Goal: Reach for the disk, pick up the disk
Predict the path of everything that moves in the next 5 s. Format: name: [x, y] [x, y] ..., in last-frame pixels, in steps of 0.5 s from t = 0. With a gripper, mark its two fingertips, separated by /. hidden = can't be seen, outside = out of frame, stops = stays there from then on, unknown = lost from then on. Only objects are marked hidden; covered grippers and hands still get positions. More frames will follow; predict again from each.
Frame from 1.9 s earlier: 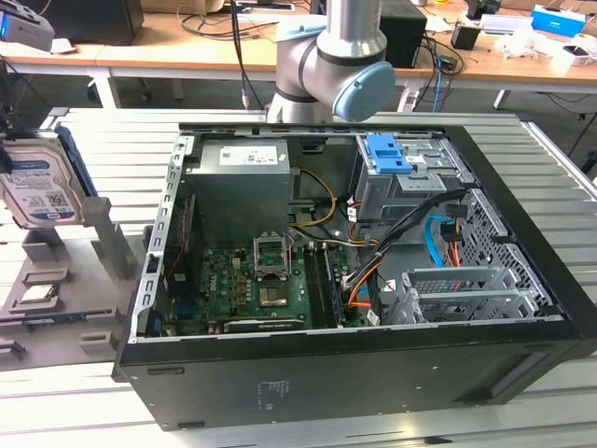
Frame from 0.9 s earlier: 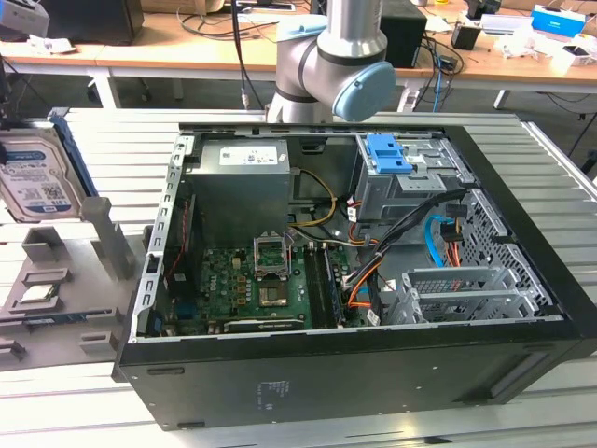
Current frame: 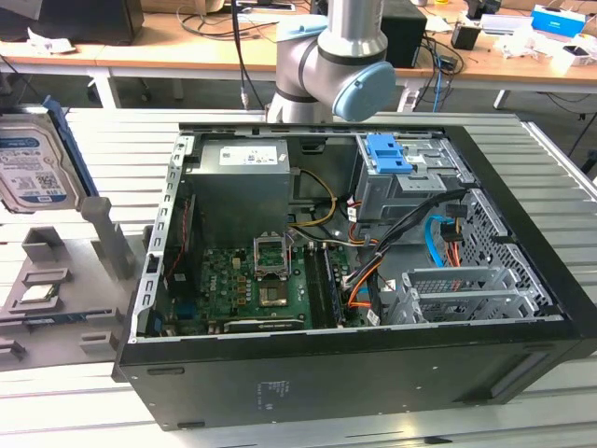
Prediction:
hard disk in blue caddy: [30, 159] [28, 153] [26, 148] [23, 144] [21, 138] [18, 133] [16, 127] [13, 122] [10, 112] [7, 99] [4, 87]

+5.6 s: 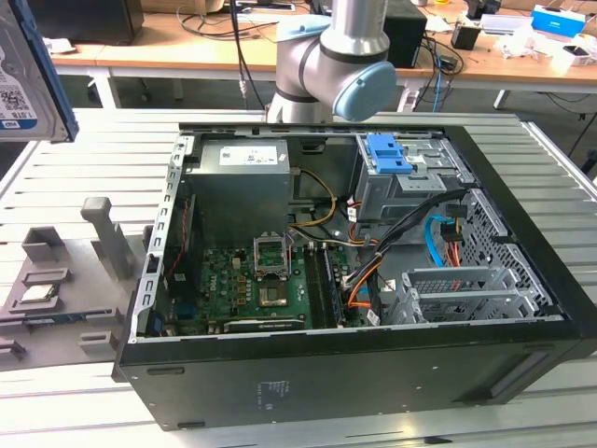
hard disk in blue caddy: [0, 72] [9, 72] [19, 72] [30, 72] [44, 72] [59, 72] [79, 72] [99, 72] [114, 72] [130, 72] [144, 72]
black two-finger gripper: outside outside outside outside outside outside [30, 50]/[40, 41] [54, 51]/[63, 42] [71, 51]/[79, 42] [90, 51]/[97, 42] [106, 52]/[113, 43]

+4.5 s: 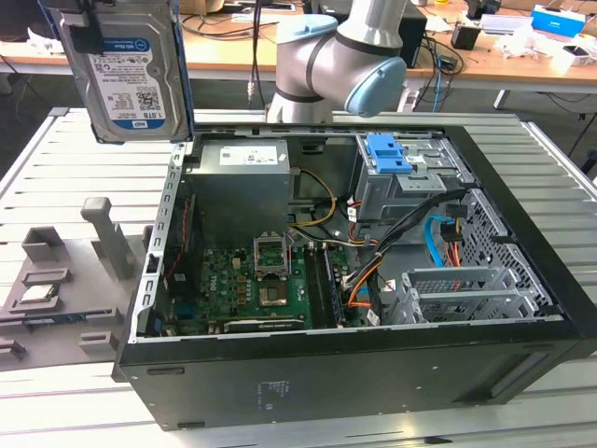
hard disk in blue caddy: [130, 72] [144, 72] [156, 72] [169, 72] [190, 72] [203, 72] [218, 72] [230, 72] [242, 72] [253, 72] [262, 72]
black two-finger gripper: [90, 51]/[97, 42] [106, 52]/[113, 43] [122, 52]/[128, 43] [136, 52]/[142, 43] [160, 53]/[164, 44] [175, 53]/[179, 44] [191, 53]/[195, 44] [204, 53]/[208, 44] [217, 53]/[220, 44] [229, 53]/[230, 44] [238, 54]/[240, 45]

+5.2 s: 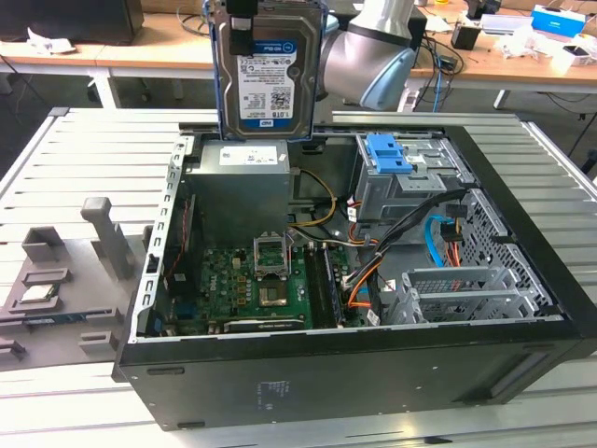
hard disk in blue caddy: [266, 72] [279, 72] [292, 72] [305, 71] [313, 72] [318, 73] [323, 74] [325, 77] [326, 79] [328, 82] [329, 84]
black two-finger gripper: [242, 54]/[243, 45] [255, 54]/[256, 45] [269, 54]/[269, 45] [283, 54]/[283, 45] [291, 55]/[291, 46] [297, 56]/[296, 47] [302, 58]/[301, 48] [304, 60]/[303, 51] [306, 63]/[305, 53] [308, 66]/[307, 56] [309, 68]/[308, 57]

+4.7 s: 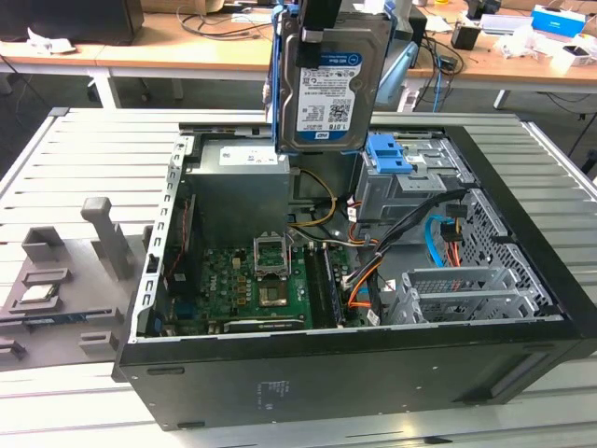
hard disk in blue caddy: [328, 82] [330, 84] [332, 86] [333, 88] [335, 91] [337, 93] [338, 96] [340, 98] [341, 101] [342, 104] [344, 106]
black two-finger gripper: [308, 66]/[307, 56] [309, 69]/[308, 58] [311, 71]/[310, 61] [312, 73]/[311, 63] [313, 76]/[312, 65] [314, 78]/[313, 68] [315, 81]/[314, 70] [317, 84]/[316, 72] [318, 86]/[317, 75] [319, 89]/[318, 77] [320, 92]/[319, 80]

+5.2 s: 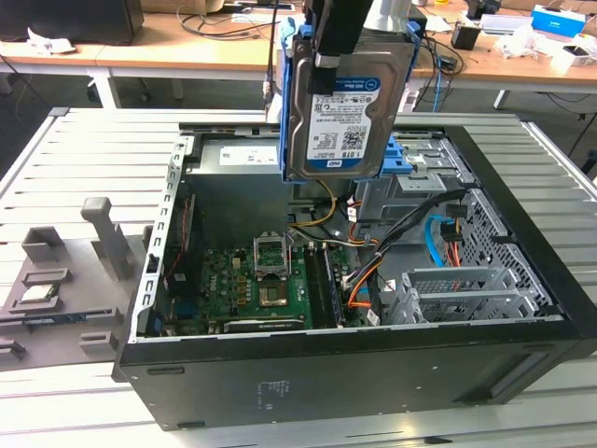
hard disk in blue caddy: [345, 107] [346, 110] [348, 113] [349, 116] [350, 119] [352, 122] [353, 125] [355, 128] [356, 131] [358, 134] [359, 137]
black two-finger gripper: [321, 93]/[320, 81] [322, 96]/[321, 84] [323, 99]/[322, 87] [324, 102]/[323, 89] [325, 105]/[324, 92] [327, 108]/[326, 95] [328, 111]/[327, 98] [329, 114]/[328, 101] [330, 117]/[329, 104] [332, 121]/[330, 107] [333, 124]/[331, 110]

